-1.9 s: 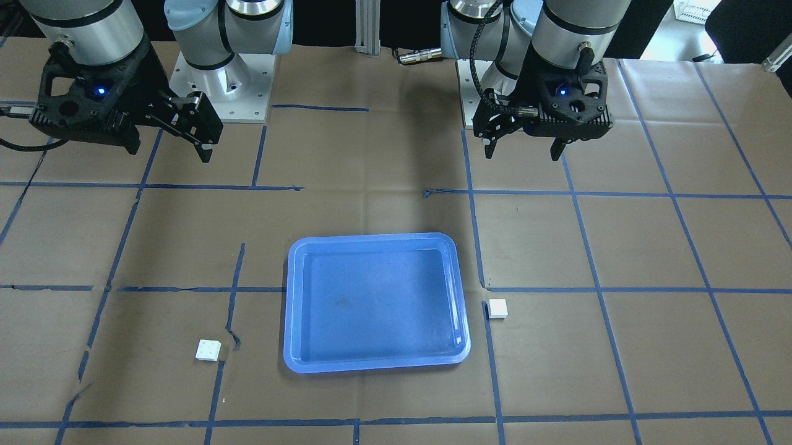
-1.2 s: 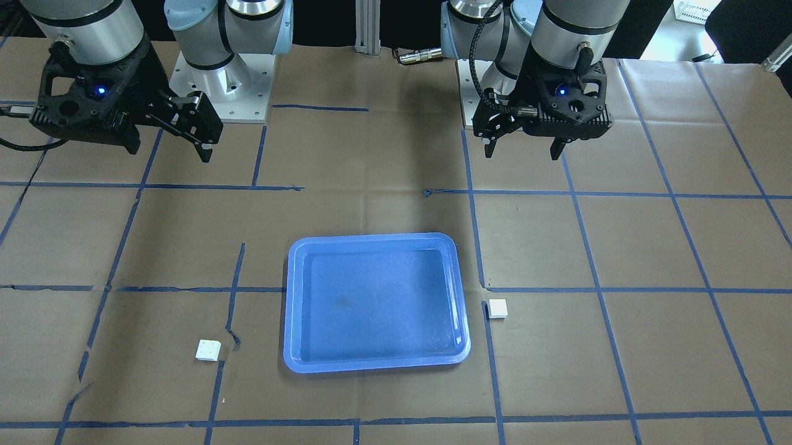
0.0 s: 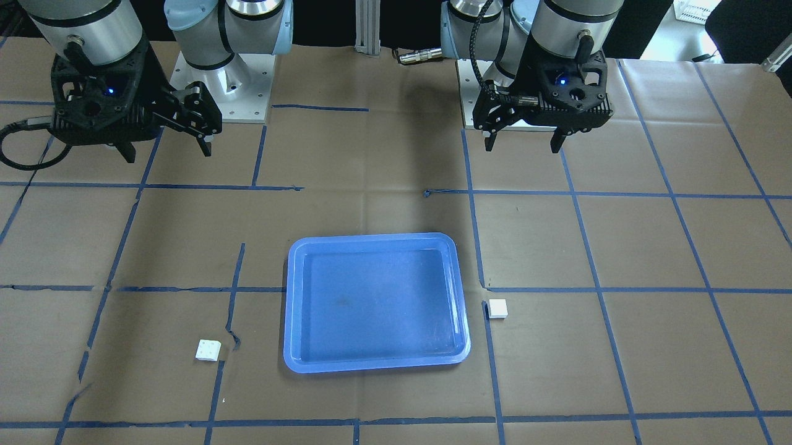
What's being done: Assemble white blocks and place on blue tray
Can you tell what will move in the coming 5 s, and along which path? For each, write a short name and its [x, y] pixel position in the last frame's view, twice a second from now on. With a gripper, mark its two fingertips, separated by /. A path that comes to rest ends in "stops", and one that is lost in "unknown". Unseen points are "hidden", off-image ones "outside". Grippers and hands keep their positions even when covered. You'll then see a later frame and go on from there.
white block: [496, 308] [496, 308] [496, 308] [496, 308] [496, 308] [496, 308] [496, 308] [497, 308] [499, 308] [476, 301] [449, 294]
robot's left gripper: [551, 149]/[491, 147] [549, 159]/[490, 157] [541, 201]/[484, 200] [536, 250]/[484, 248] [537, 281]/[489, 278] [526, 297]/[481, 293] [522, 302]/[478, 298] [516, 305]/[480, 302] [508, 308]/[491, 306] [502, 306]/[485, 301] [451, 295]/[439, 281]
robot's right gripper: [207, 153]/[137, 158] [196, 151]/[132, 180] [162, 181]/[118, 233] [142, 236]/[118, 298] [144, 271]/[128, 330] [172, 291]/[158, 344] [194, 311]/[181, 360] [201, 321]/[187, 370] [206, 320]/[193, 368] [213, 321]/[202, 362] [212, 331]/[205, 357]

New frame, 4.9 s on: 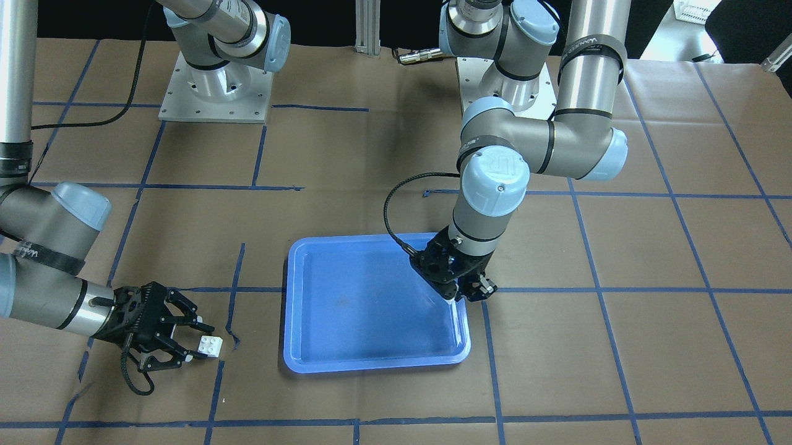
white block: [210, 346] [204, 350] [202, 343] [210, 313] [218, 283] [248, 271] [293, 271] [322, 281] [349, 293] [360, 294] [365, 296]
white block: [454, 294] [419, 293] [394, 293] [390, 295] stops
robot's left gripper: [459, 296]/[446, 284] [418, 291]/[414, 276] [394, 302]/[392, 286] [388, 305]/[386, 289] [387, 311]/[384, 272] [398, 281]/[394, 237] [461, 217]/[446, 169] [513, 176]/[475, 137] [540, 153]/[485, 130] [549, 143]/[489, 137] [551, 139]/[490, 137]
robot's right gripper: [212, 330]/[205, 358] [210, 337]/[204, 355] [199, 341]/[192, 361] [202, 303]/[195, 322] [218, 266]/[212, 284] [234, 262]/[230, 280] [292, 262]/[290, 280] [334, 276]/[333, 292] [350, 286]/[350, 302] [359, 289]/[359, 305] [365, 287]/[364, 303]

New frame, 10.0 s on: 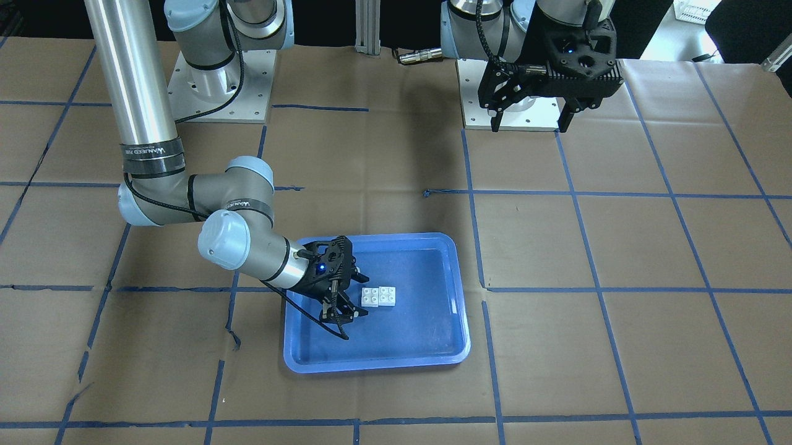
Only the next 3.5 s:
robot's right gripper: [366, 279]/[364, 315] [363, 280]/[359, 322] [345, 278]/[338, 325] [307, 249]/[280, 295] [257, 204]/[206, 234] [215, 161]/[151, 168] [208, 138]/[142, 135] [214, 142]/[148, 139]

